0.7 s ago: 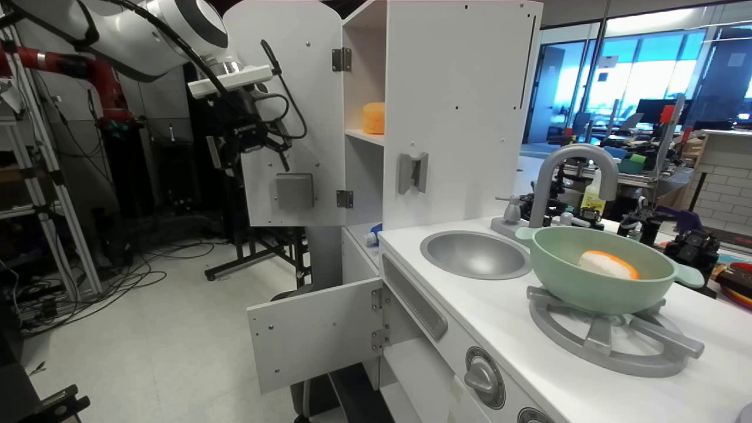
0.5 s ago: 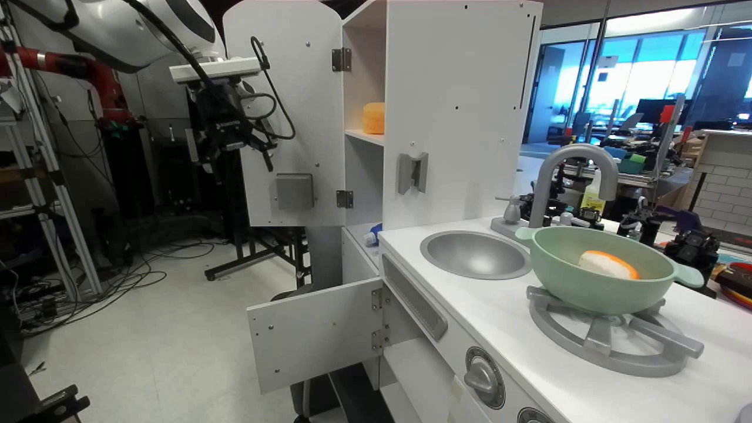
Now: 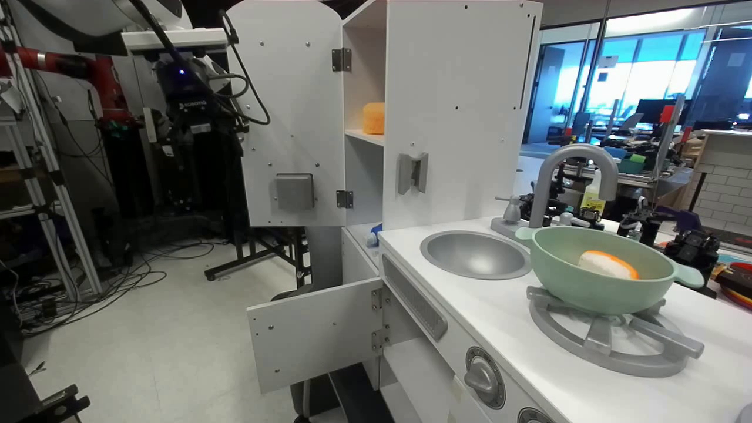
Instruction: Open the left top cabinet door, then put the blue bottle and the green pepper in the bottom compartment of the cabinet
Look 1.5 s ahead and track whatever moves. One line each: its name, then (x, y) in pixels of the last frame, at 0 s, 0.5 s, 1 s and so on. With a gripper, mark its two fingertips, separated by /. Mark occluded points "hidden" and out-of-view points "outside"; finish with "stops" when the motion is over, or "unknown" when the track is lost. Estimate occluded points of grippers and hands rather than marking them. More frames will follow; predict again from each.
gripper: (241, 155)/(186, 167) (222, 141)/(164, 156) (209, 124)/(147, 138) (166, 113)/(94, 130)

